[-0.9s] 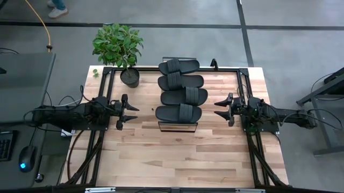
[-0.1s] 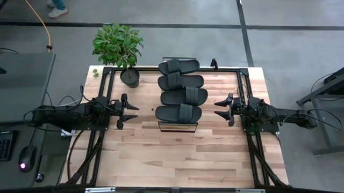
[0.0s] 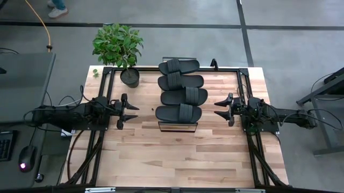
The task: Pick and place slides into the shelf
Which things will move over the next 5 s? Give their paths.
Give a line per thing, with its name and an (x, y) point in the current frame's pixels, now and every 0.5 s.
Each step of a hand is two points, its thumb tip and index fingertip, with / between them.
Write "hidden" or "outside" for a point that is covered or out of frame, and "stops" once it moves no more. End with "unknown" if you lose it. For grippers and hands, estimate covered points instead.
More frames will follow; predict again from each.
human hand: outside outside outside outside outside outside outside outside (3, 180)/(7, 168) (11, 166)/(19, 154) (13, 164)/(22, 152)

